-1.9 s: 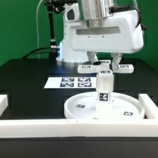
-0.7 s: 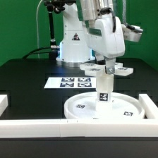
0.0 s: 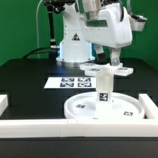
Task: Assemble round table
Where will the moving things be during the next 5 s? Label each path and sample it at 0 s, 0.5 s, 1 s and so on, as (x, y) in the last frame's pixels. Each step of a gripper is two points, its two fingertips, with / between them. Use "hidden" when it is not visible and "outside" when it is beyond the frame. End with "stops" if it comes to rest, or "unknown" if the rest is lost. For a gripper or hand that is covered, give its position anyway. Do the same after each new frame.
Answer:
gripper: (103, 61)/(114, 65) (100, 63)/(124, 64) (98, 64)/(125, 62) (101, 62)/(124, 57) (103, 62)/(120, 56) (109, 63)/(112, 57) (111, 65)/(105, 59) (110, 69)/(101, 63) (109, 73)/(100, 65) (106, 72)/(101, 67) (102, 72)/(104, 67)

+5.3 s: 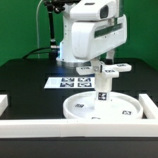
gripper: (99, 72)/(107, 67) (97, 71)/(110, 67) (95, 71)/(113, 68) (96, 71)/(114, 69) (96, 70)/(112, 70) (102, 69)/(109, 72) (105, 68)/(106, 72) (105, 62)/(109, 67) (107, 59)/(115, 62) (104, 61)/(127, 61) (102, 63)/(128, 60)

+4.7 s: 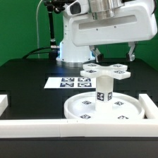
gripper: (103, 62)/(128, 61) (102, 63)/(129, 58) (104, 62)/(127, 56) (108, 64)/(118, 58) (109, 68)/(108, 61) (106, 70)/(107, 63) (106, 75)/(106, 67) (105, 76)/(105, 70) (103, 76)/(105, 70) (98, 76)/(109, 71) (95, 76)/(111, 71)

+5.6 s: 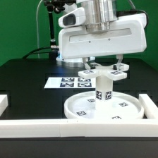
gripper: (95, 75)/(114, 73) (96, 74)/(113, 74) (99, 73)/(111, 74) (103, 73)/(107, 75) (106, 72)/(103, 76) (108, 65)/(107, 69) (107, 63)/(112, 65) (105, 61)/(128, 60) (102, 62)/(129, 58) (100, 63)/(126, 57) (102, 64)/(119, 58)

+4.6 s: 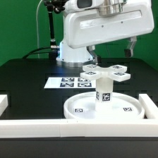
gripper: (100, 63)/(126, 57) (102, 64)/(118, 58) (104, 64)/(112, 58) (106, 70)/(107, 64) (106, 74)/(107, 67) (105, 74)/(105, 69) (105, 74)/(106, 69) (99, 74)/(110, 70) (97, 73)/(112, 70) (95, 72)/(113, 70) (95, 71)/(113, 71)

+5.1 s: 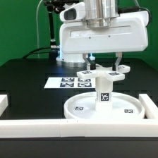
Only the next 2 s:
gripper: (95, 71)/(113, 71) (98, 71)/(111, 71) (102, 70)/(109, 72) (104, 70)/(111, 73) (109, 61)/(119, 63)

